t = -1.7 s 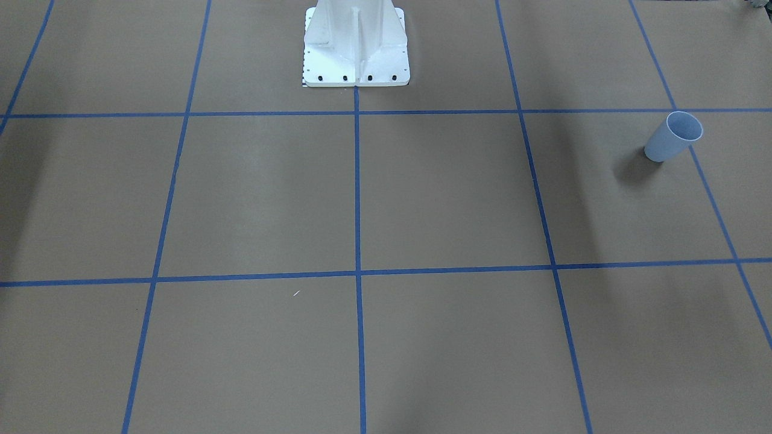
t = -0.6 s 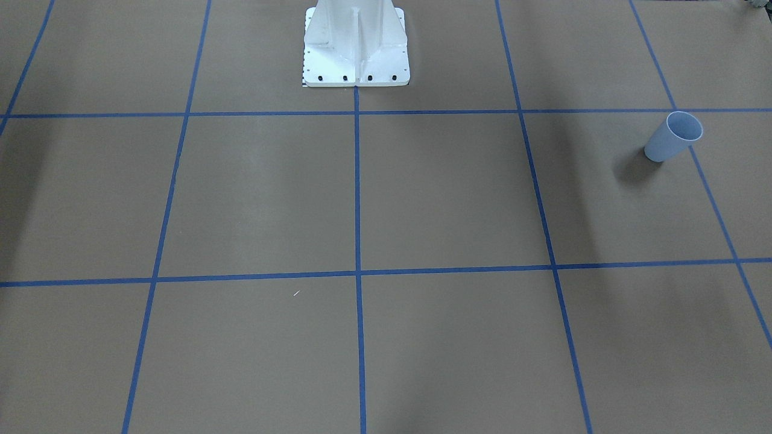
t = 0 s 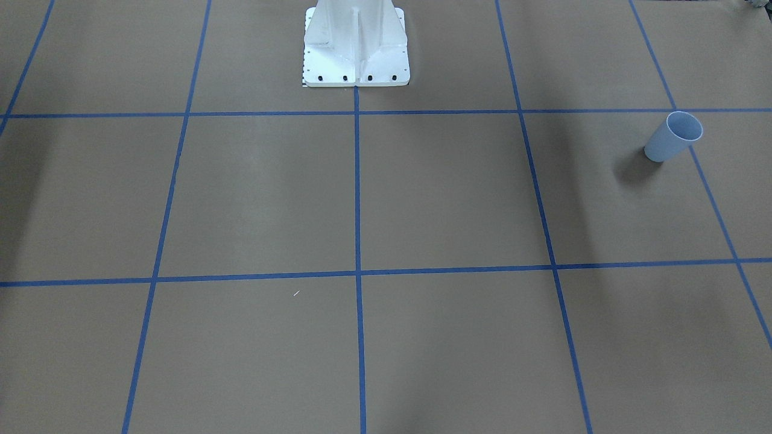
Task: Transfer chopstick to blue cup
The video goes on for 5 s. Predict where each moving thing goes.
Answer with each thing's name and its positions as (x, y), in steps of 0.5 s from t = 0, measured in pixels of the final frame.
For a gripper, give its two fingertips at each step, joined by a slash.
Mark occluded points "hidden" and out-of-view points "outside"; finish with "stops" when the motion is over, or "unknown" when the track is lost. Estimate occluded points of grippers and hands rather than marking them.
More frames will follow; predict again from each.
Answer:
robot's left gripper: outside outside outside outside outside/(749, 169) (743, 136)/(707, 134) (727, 126)/(692, 123) (719, 127)/(685, 125) (711, 132)/(678, 130) (691, 134)/(681, 134) (680, 126)/(679, 126)

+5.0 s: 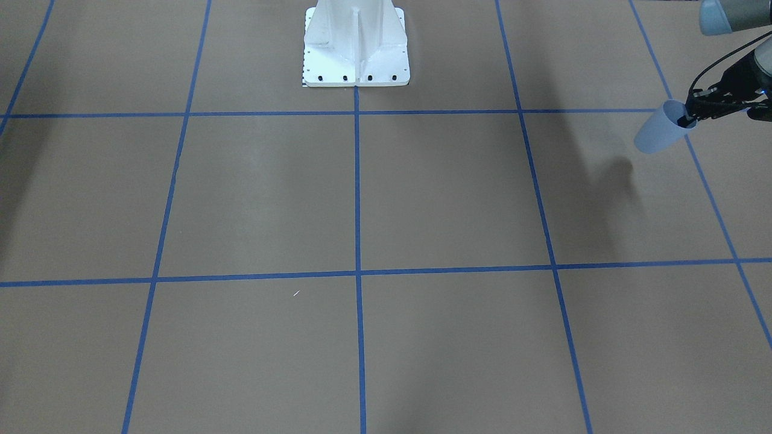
blue cup: (663, 127) (581, 156) (498, 185) (415, 214) (386, 216) (361, 217) stops
robot's left gripper: (680, 126)/(679, 126) (653, 153)/(652, 153) (521, 189)/(519, 190) (431, 205)/(429, 206) (399, 219)/(397, 220) (380, 208)/(378, 209) (377, 202)/(368, 205) (391, 189)/(353, 201) (454, 168)/(406, 179) (497, 168)/(449, 178) (510, 164)/(461, 175)

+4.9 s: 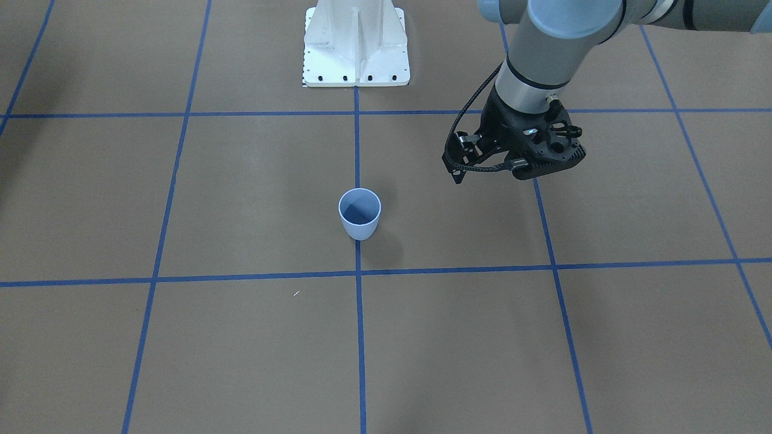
robot's left gripper: (506, 166)/(458, 178) (524, 158)/(476, 170) (534, 157)/(485, 168) (550, 153)/(500, 164) (552, 154)/(503, 164) (553, 155)/(504, 165) (556, 154)/(507, 165) stops

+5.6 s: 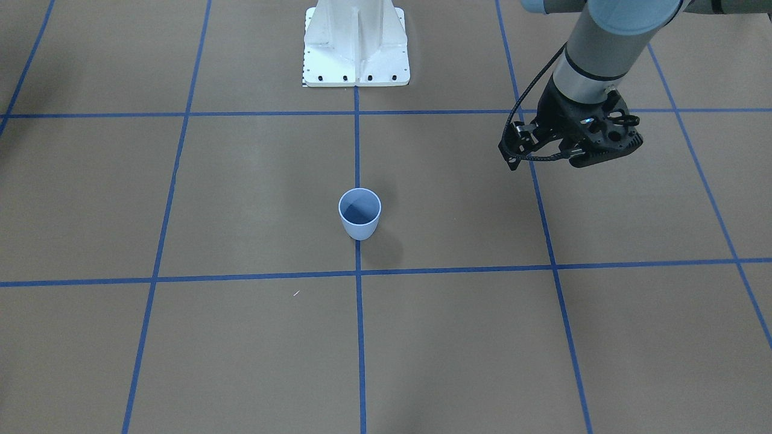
pink chopstick: hidden hidden hidden hidden hidden (19, 186) (111, 183) (203, 181) (295, 179) (320, 188) (340, 199)
robot's left gripper: (560, 153)/(512, 165) (560, 153)/(513, 166) (561, 154)/(513, 167) (580, 161)/(530, 170) (669, 174)/(613, 181) outside/(726, 186) outside outside outside stops
robot's right gripper: outside outside outside outside outside outside (87, 180)/(80, 182) (219, 168)/(213, 170) (299, 182)/(293, 183) (361, 206)/(356, 208) (361, 215)/(355, 217)

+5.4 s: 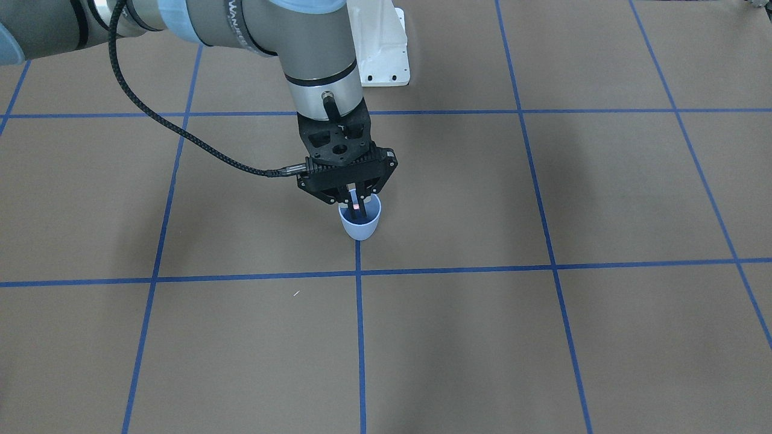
pink chopstick: (357, 209) (358, 209) (360, 211) (361, 219) stops
robot's right gripper: (361, 212)/(356, 213) (362, 209)/(357, 210) (366, 209)/(357, 211) (390, 184)/(338, 199) (340, 141)/(278, 153) (132, 151)/(57, 165) outside outside outside outside outside

